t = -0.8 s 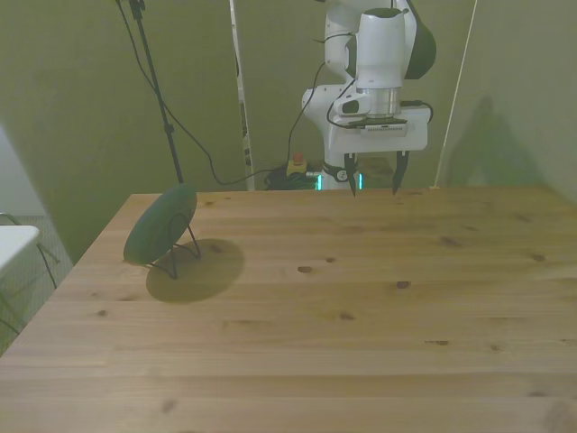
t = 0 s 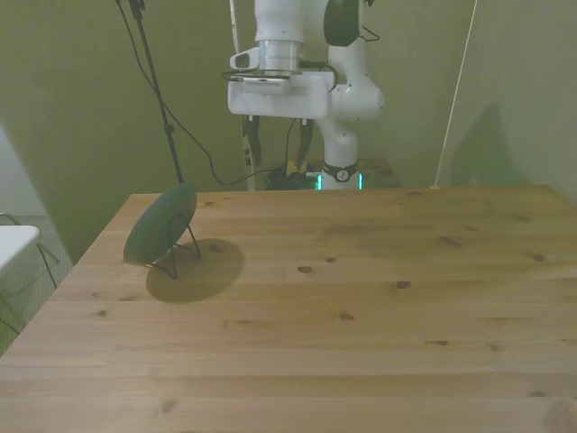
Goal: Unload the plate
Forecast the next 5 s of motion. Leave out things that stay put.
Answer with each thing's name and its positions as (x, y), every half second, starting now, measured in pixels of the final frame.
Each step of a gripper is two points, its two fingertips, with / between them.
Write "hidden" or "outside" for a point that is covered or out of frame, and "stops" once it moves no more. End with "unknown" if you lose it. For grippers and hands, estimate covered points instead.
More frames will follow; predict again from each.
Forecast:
green plate: (160, 225) (160, 225) (160, 225) (160, 225) (160, 225) (160, 225) (162, 225) (163, 221) (153, 200) (143, 180) (172, 218)
gripper: (264, 164)/(301, 168) (220, 157)/(256, 160) (167, 160)/(196, 161) (153, 190)/(182, 189) (168, 200)/(201, 197) (173, 197)/(203, 191) (179, 195)/(197, 191) (187, 193)/(189, 193) (186, 185)/(186, 185) (178, 153)/(179, 153) (198, 126)/(198, 126)

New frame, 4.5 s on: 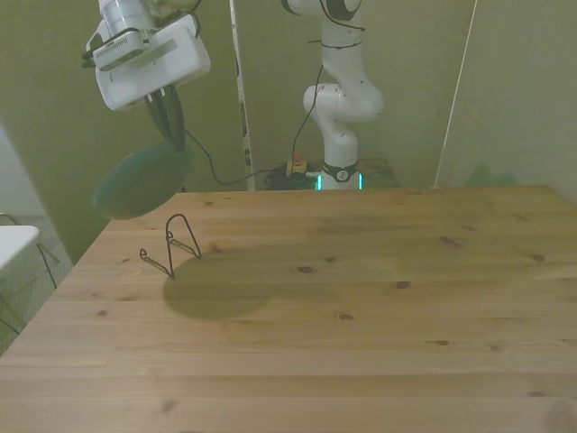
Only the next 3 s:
green plate: (143, 180) (172, 218) (202, 256) (231, 294) stops
gripper: (178, 153)/(179, 153) (198, 126)/(198, 126) (261, 223)/(261, 223) (278, 289)/(278, 289) (278, 309)/(278, 309) (275, 310)/(275, 310) (268, 298)/(278, 302)

